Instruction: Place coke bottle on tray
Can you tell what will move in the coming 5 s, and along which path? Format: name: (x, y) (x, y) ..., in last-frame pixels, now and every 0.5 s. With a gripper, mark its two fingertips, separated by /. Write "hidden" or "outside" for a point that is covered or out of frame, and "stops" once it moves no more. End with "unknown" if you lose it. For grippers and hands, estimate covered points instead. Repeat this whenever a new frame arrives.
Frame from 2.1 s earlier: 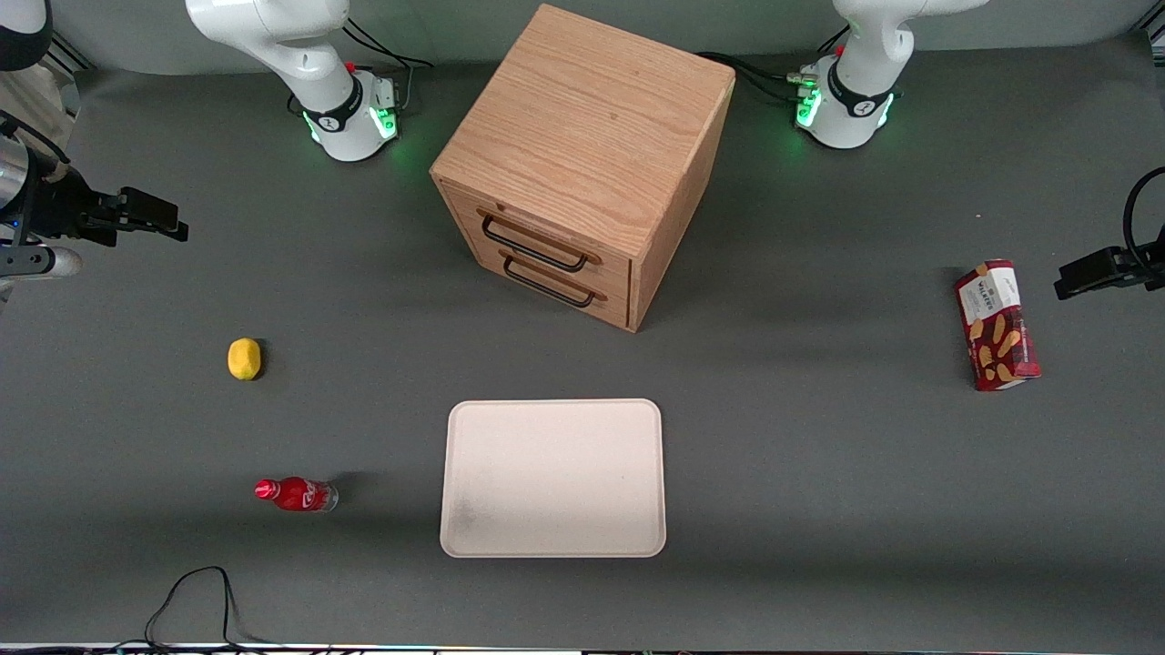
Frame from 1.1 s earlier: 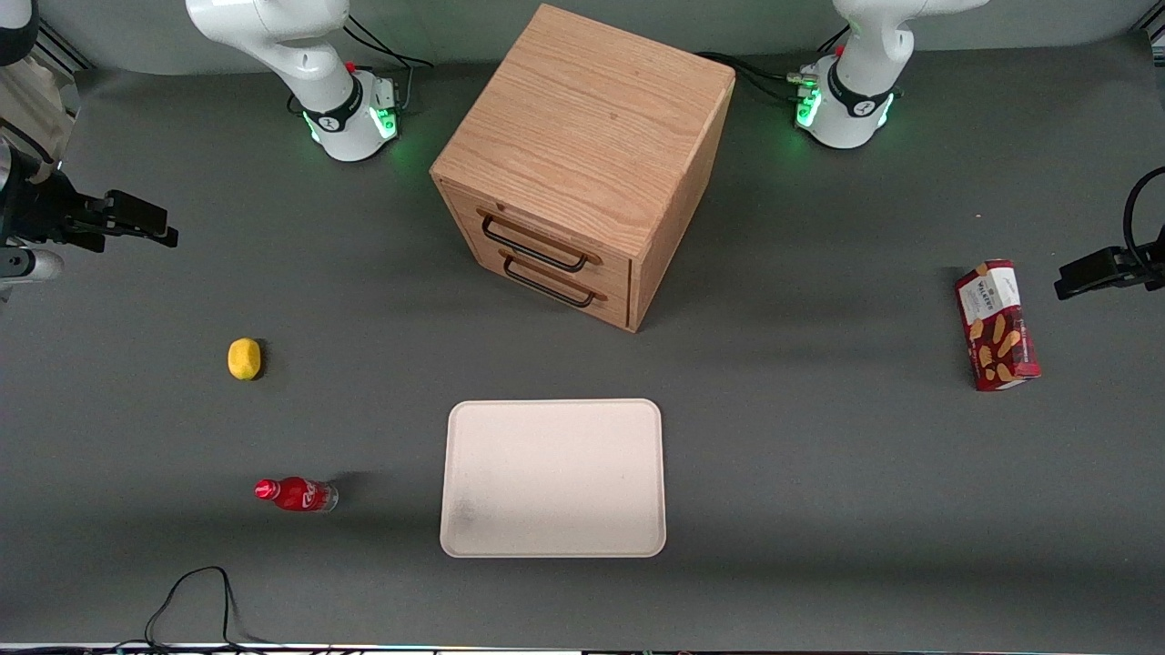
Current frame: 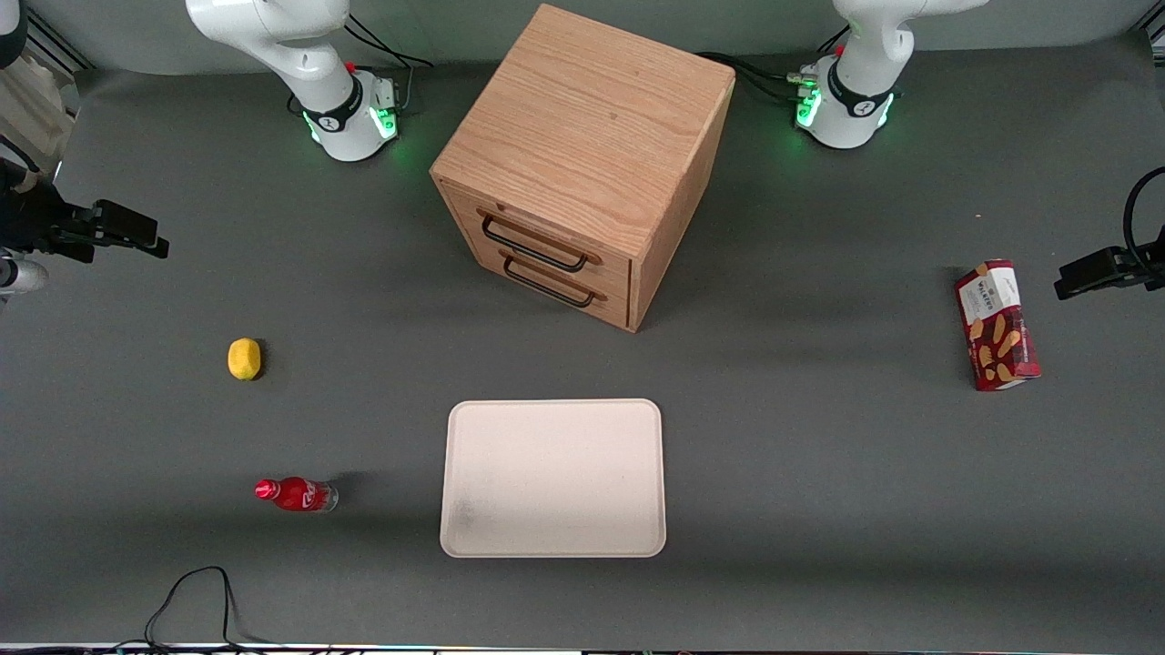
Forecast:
red coke bottle: (300, 493) (300, 493) (300, 493) (300, 493) (300, 493) (300, 493) (300, 493) (291, 479) (279, 460) (258, 429) (205, 352)
gripper: (96, 255)/(164, 251) (98, 293)/(167, 290) (123, 393)/(190, 391) (174, 459)/(236, 456) (216, 482)/(273, 480) (240, 495)/(294, 492) (248, 495)/(297, 492) (268, 494)/(286, 493) (268, 482)/(286, 481) (218, 433)/(238, 432) (141, 336)/(165, 335)

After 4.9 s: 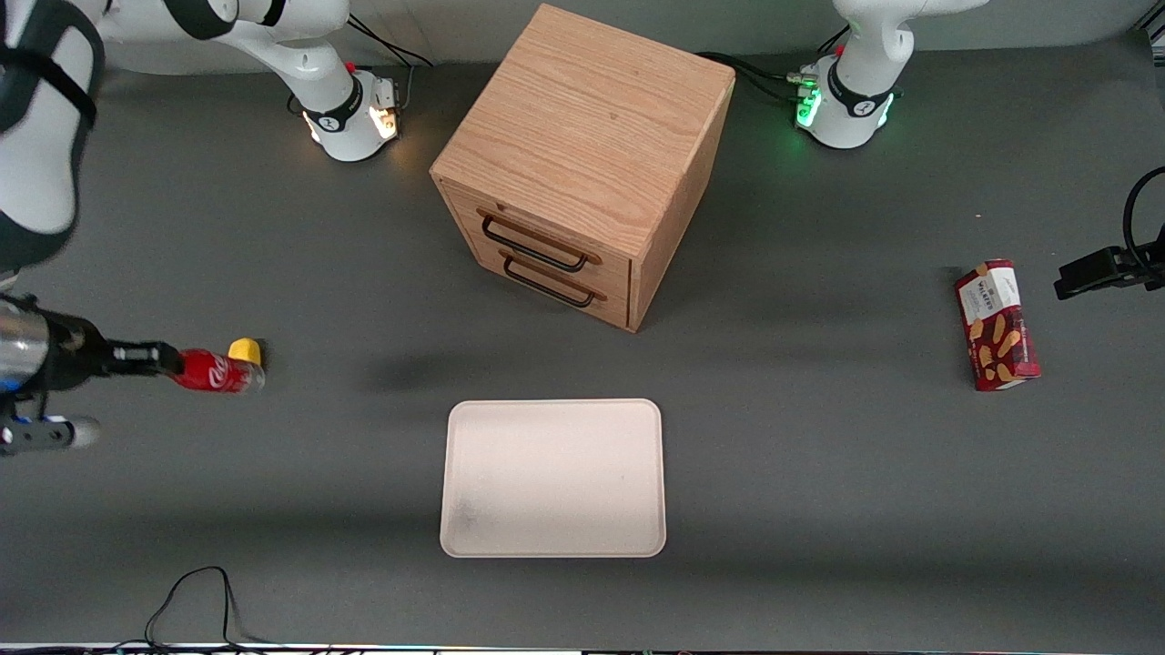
red coke bottle: (213, 371) (182, 299) (227, 299) (339, 340) (409, 427) (444, 485) (455, 503) (457, 507) stops
gripper: (158, 365)/(181, 364) (119, 288)/(143, 287) (169, 288)/(192, 287) (302, 331)/(325, 333) (381, 420)/(401, 424) (410, 472)/(428, 478) (422, 489)/(438, 496) (427, 496)/(444, 502) (422, 495)/(448, 505) (407, 490)/(457, 509) (407, 490)/(457, 508)

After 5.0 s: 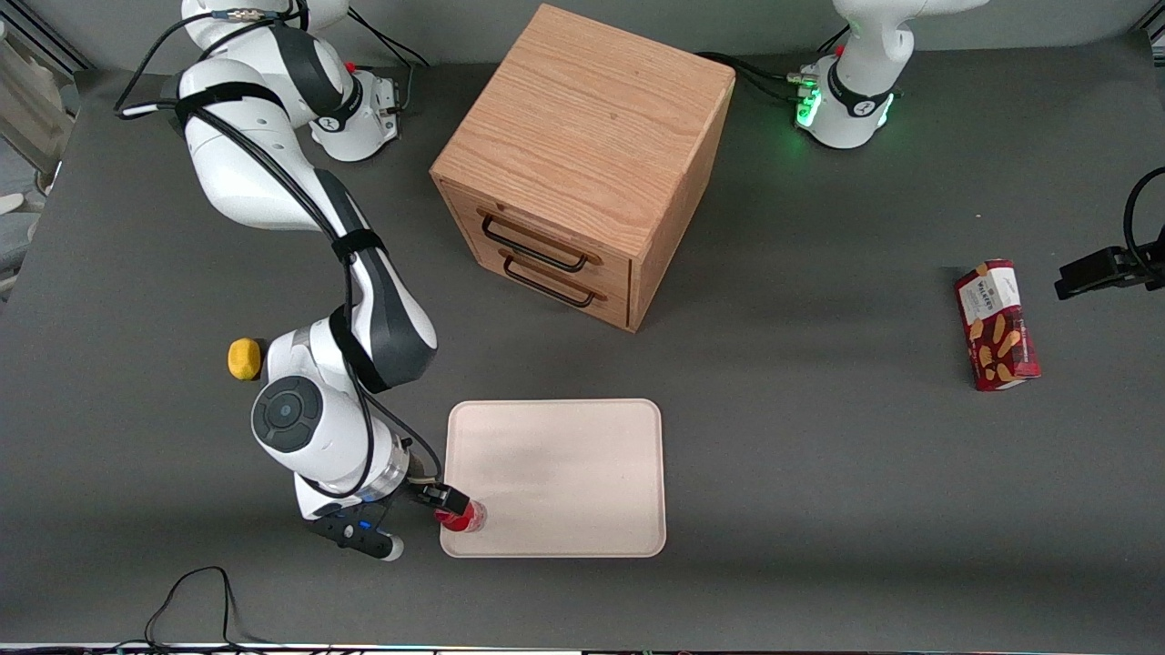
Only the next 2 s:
gripper: (407, 490)/(457, 508) (391, 454)/(445, 472) (309, 386)/(371, 391) (190, 284)/(253, 277) (155, 249)/(219, 241)

